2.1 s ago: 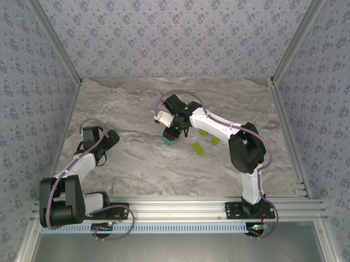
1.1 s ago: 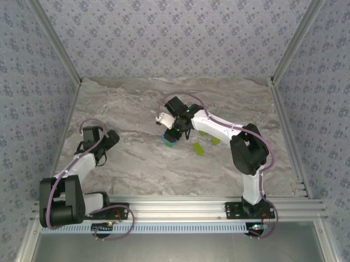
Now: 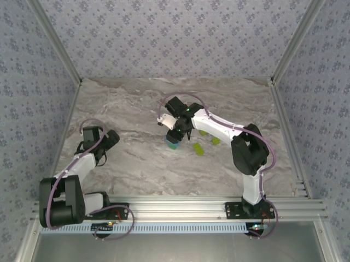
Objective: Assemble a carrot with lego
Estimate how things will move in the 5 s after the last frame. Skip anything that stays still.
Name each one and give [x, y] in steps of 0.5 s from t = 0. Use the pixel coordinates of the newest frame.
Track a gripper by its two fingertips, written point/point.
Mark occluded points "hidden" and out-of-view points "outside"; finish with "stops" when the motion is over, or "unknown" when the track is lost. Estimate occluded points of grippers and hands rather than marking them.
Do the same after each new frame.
robot's right gripper: [171, 139]/[174, 135] [174, 135]/[178, 131] [169, 135]/[173, 132] [168, 136]/[173, 132] [165, 138]/[176, 130] [190, 135]/[203, 128] [193, 151]/[205, 145] [193, 150]/[202, 146] [195, 148]/[200, 145] [174, 125]/[178, 122] [168, 132]/[172, 129]

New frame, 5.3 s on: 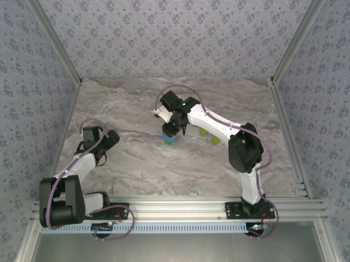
dark green lego brick: [169, 141] [169, 141] [169, 141] [168, 141] [168, 140] [167, 141] [168, 143] [169, 145] [172, 155] stops
blue lego brick: [168, 136] [169, 137] [169, 137] [168, 136] [167, 136] [167, 137] [168, 139] [168, 141] [171, 151] stops
long lime lego brick: [172, 133] hidden hidden hidden hidden [167, 131] hidden hidden hidden [172, 146] hidden
robot's right gripper: [168, 133]/[171, 129] [166, 133]/[169, 129] [167, 134]/[169, 130] [165, 134]/[167, 130] [165, 134]/[166, 129] [165, 135]/[167, 131] [166, 135]/[167, 130] [165, 134]/[166, 130] [168, 147]/[169, 142] [169, 149]/[170, 143] [169, 151]/[171, 139]

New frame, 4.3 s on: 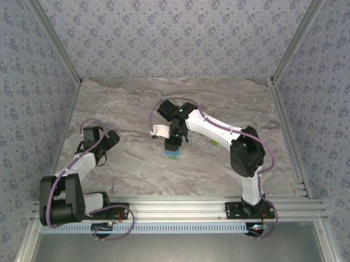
small lime lego brick: [215, 140] [215, 140] [215, 140] [215, 140] [215, 140] [215, 140] hidden hidden [172, 144] [169, 144] [168, 145]
robot's left gripper: [100, 147]/[114, 136] [100, 147]/[114, 136] [100, 147]/[114, 136] [101, 147]/[114, 136] [101, 147]/[114, 136] [101, 147]/[114, 136] [101, 147]/[114, 136] [110, 135]/[122, 126] [139, 139]/[145, 132] [157, 151]/[165, 144] [161, 144]/[168, 138]
robot's right gripper: [169, 149]/[170, 143] [170, 151]/[171, 142] [169, 144]/[173, 129] [198, 135]/[212, 127] [209, 136]/[223, 131] [210, 141]/[222, 138] [212, 141]/[219, 140] [203, 136]/[208, 134] [176, 146]/[179, 139] [169, 147]/[171, 139] [169, 148]/[171, 140]

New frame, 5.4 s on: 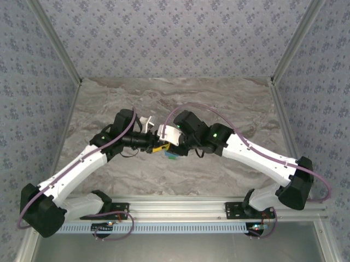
small lime lego brick: hidden hidden [172, 140] [174, 143] [169, 159] [158, 178] [155, 179] hidden hidden hidden [154, 160]
robot's left gripper: [166, 146]/[172, 142] [168, 144]/[170, 143] [169, 144]/[171, 142] [173, 133]/[174, 131] [175, 126]/[175, 124] [147, 122]/[151, 114] [119, 140]/[125, 128] [117, 143]/[123, 132] [117, 145]/[123, 134] [117, 145]/[123, 134] [126, 144]/[129, 134]
robot's right gripper: [168, 147]/[170, 140] [169, 147]/[171, 139] [166, 148]/[170, 133] [182, 141]/[188, 125] [182, 139]/[185, 122] [186, 150]/[192, 136] [165, 174]/[175, 162] [148, 177]/[161, 166] [150, 181]/[161, 172] [154, 180]/[159, 176] [150, 168]/[154, 162]

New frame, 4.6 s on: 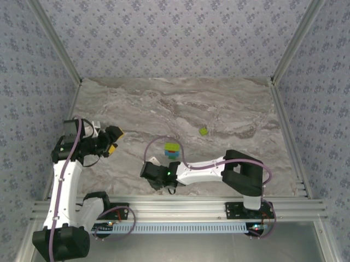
small lime lego brick: hidden [154, 160] [160, 148] [159, 148] [160, 147] hidden hidden [153, 138] [166, 132] [171, 123] [169, 119]
robot's left gripper: [117, 145]/[123, 134] [128, 144]/[130, 134] [147, 151]/[149, 145] [157, 150]/[161, 143] [160, 148]/[163, 144] [161, 148]/[164, 145] [161, 148]/[163, 146] [151, 137]/[154, 138] [165, 129]/[168, 135] [171, 120]/[173, 126] [168, 115]/[170, 120]
robot's right gripper: [154, 180]/[159, 176] [153, 165]/[157, 158] [159, 155]/[161, 148] [159, 154]/[160, 147] [160, 152]/[162, 145] [160, 150]/[162, 143] [161, 151]/[164, 139] [186, 122]/[195, 114] [178, 109]/[181, 118] [172, 108]/[172, 119] [171, 112]/[170, 123]

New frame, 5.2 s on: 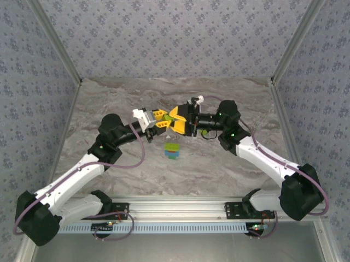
robot's left gripper: [168, 115]/[170, 120] [171, 122]/[173, 127] [169, 121]/[170, 126] stops
robot's right gripper: [170, 114]/[169, 124] [168, 121]/[169, 128] [169, 123]/[169, 129] [168, 124]/[168, 130] [166, 124]/[166, 129] [166, 122]/[166, 127] [165, 121]/[165, 125] [165, 122]/[165, 125] [166, 122]/[165, 126] stops

